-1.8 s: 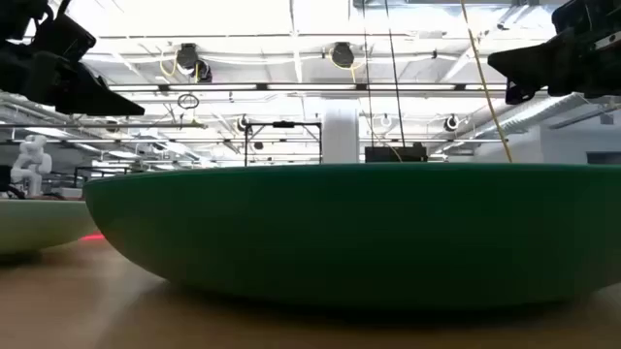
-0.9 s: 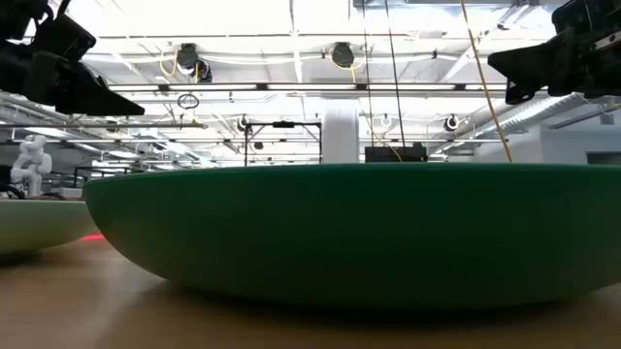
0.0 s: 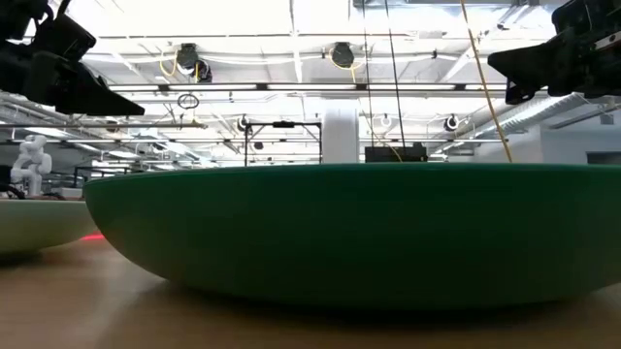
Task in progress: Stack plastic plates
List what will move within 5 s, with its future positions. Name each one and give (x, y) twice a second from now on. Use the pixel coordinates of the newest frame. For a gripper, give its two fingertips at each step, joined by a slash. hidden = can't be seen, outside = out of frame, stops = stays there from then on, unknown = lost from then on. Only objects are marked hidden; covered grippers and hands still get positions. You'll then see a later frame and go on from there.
robot's left gripper: (144, 113)/(140, 112) (144, 113)/(141, 113) (150, 93)/(148, 86) (153, 54)/(151, 42) (151, 43)/(149, 28) (152, 37)/(149, 20) (188, 32)/(185, 14) (236, 14)/outside (267, 38)/(268, 13) (282, 88)/(283, 63) (272, 141)/(282, 131)
robot's right gripper: (490, 71)/(490, 71) (490, 71)/(490, 71) (490, 68)/(490, 68) (478, 72)/(478, 72) (476, 53)/(476, 53) (477, 6)/(477, 7) outside outside outside outside outside

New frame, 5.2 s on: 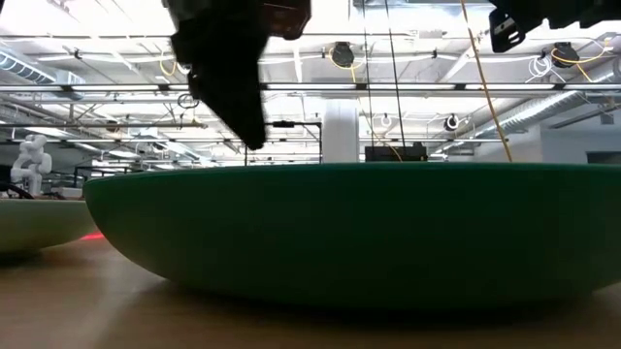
dark green plate: (374, 233) (374, 233) (374, 233) (374, 233) (374, 233) (374, 233) (374, 233) (374, 233) (370, 232) (356, 234) (353, 225)
robot's left gripper: (250, 149)/(254, 144) (240, 166)/(238, 163) (249, 165)/(250, 163) (260, 148)/(260, 148) (235, 141)/(235, 140) (231, 166)/(241, 155) (233, 196)/(245, 186) (229, 211)/(241, 202) (224, 217)/(236, 210) (228, 236)/(236, 233) (263, 208)/(264, 207)
robot's right gripper: outside (496, 2)/(496, 2) outside (516, 1)/(515, 2) (518, 9)/(518, 9) (518, 13)/(518, 13) (518, 18)/(518, 18) (512, 28)/(512, 28) stops

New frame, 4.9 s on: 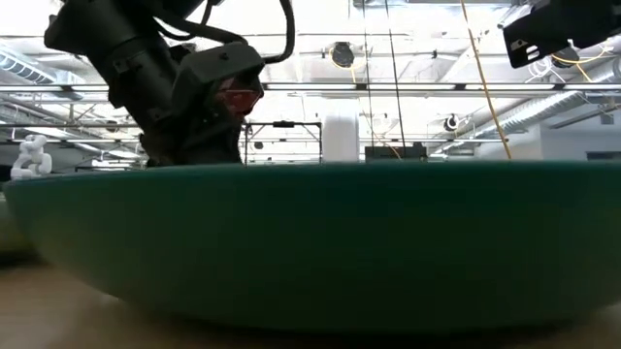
dark green plate: (344, 242) (413, 112) (453, 44) (430, 84) (458, 105) (505, 124) (512, 146) (513, 146) (530, 168) (549, 194) (563, 213)
robot's left gripper: (253, 218)/(254, 217) (301, 118)/(302, 116) (339, 78)/(340, 76) (340, 92)/(341, 91) (364, 114)/(366, 113) (396, 129)/(398, 128) (399, 133)/(402, 131) (398, 135)/(401, 133) (394, 138)/(408, 129) (394, 129)/(413, 118) (335, 63)/(347, 61)
robot's right gripper: (512, 29)/(512, 29) (520, 7)/(520, 8) outside outside outside outside outside outside outside outside outside

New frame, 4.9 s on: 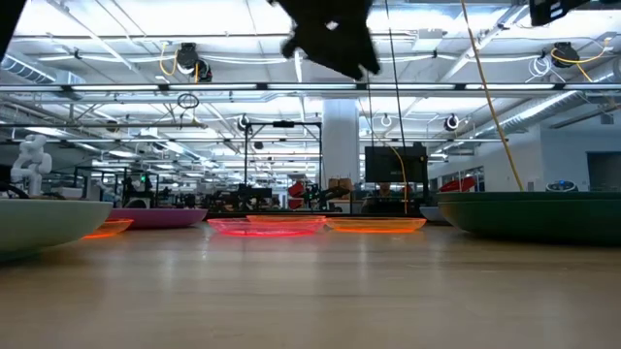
purple plate: (146, 217) (146, 217) (146, 217) (146, 217) (146, 217) (146, 217) (146, 217) (146, 217) (146, 217) (146, 216) (129, 208)
pale green plate: (24, 228) (24, 228) (24, 228) (24, 228) (24, 228) (24, 228) (24, 228) (24, 228) (24, 228) (24, 228) (10, 227)
translucent orange plate: (80, 229) (80, 229) (80, 229) (80, 229) (80, 229) (80, 229) (80, 229) (80, 229) (80, 229) (80, 229) (51, 231)
robot's left gripper: (357, 74)/(372, 69) (287, 54)/(293, 56) (251, 1)/outside (204, 15)/(201, 13) (175, 34)/(178, 32) (173, 35)/(177, 32) (161, 27)/(165, 21) (159, 30)/(162, 25) stops
robot's right gripper: outside outside (401, 12)/(401, 12) (355, 41)/(355, 42) (273, 65)/(274, 65) (184, 80)/(184, 81) (176, 150)/(176, 150) (201, 190)/(202, 191) (197, 195)/(214, 201) (185, 214)/(204, 222) (188, 211)/(193, 213)

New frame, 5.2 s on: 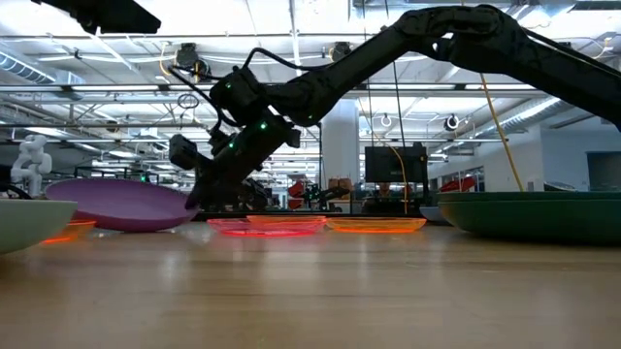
purple plate: (121, 205) (153, 166) (265, 107) (370, 72) (464, 117) (521, 150) (553, 186) (558, 205) (559, 209) stops
robot's right gripper: (187, 203)/(188, 204) (204, 156)/(204, 156) (304, 104)/(304, 104) (389, 79)/(389, 79) (487, 132)/(487, 132) (547, 158)/(548, 158) (549, 160)/(553, 161) (516, 146)/(521, 150) (444, 141)/(449, 145) (420, 150)/(425, 152) (423, 176)/(429, 175)

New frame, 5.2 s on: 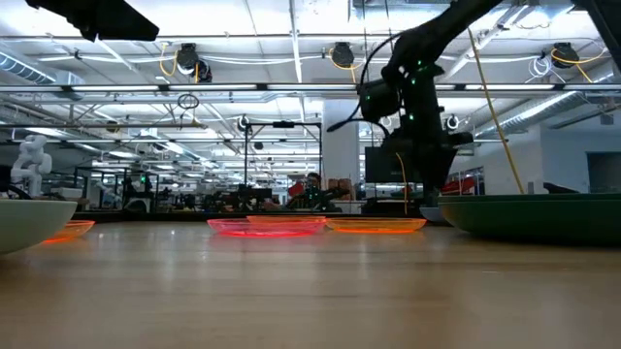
blue plate: (470, 215) (470, 215) (470, 214) (471, 196) (477, 160) (531, 149) (563, 160) (564, 181) (565, 202) stops
robot's left gripper: (157, 38)/(160, 32) (157, 38)/(160, 32) (157, 38)/(160, 33) (157, 38)/(160, 33) (157, 37)/(160, 32) (158, 37)/(161, 32) (158, 37)/(161, 31) (158, 37)/(161, 31) (157, 38)/(161, 30) (162, 68)/(169, 59) (190, 93)/(197, 82)
robot's right gripper: (432, 194)/(440, 192) (430, 214)/(440, 210) (432, 217)/(437, 215) (442, 203)/(443, 203) (439, 152)/(439, 152) (477, 131)/(477, 131) (515, 165)/(515, 165) (498, 172)/(502, 170) (499, 164)/(502, 160) (447, 122)/(447, 119) (429, 103)/(428, 104)

